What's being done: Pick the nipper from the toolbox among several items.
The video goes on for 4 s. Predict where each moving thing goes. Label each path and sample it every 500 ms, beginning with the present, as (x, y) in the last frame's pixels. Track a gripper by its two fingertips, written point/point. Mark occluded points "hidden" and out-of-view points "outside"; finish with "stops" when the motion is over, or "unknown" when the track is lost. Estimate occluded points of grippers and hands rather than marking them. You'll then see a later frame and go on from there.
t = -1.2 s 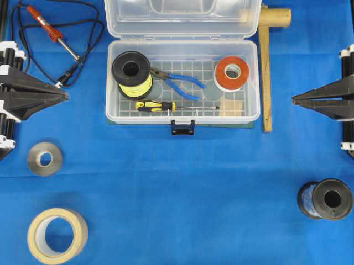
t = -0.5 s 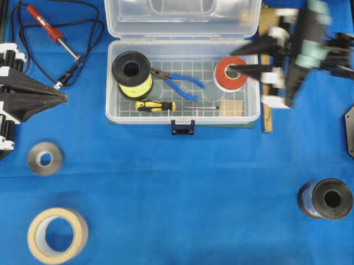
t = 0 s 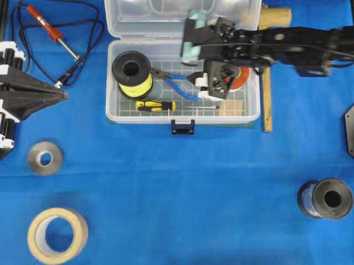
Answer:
blue-handled nipper pliers: (177, 83) (177, 82) (180, 88) (191, 105) (189, 138) (180, 177) stops
robot's right gripper: (185, 80)/(191, 55) (181, 85)/(185, 70) (184, 74)/(185, 67) (203, 72)/(205, 63) (200, 153)/(199, 143) (190, 175)/(189, 167) (191, 186)/(191, 159) (224, 159)/(221, 121) unknown

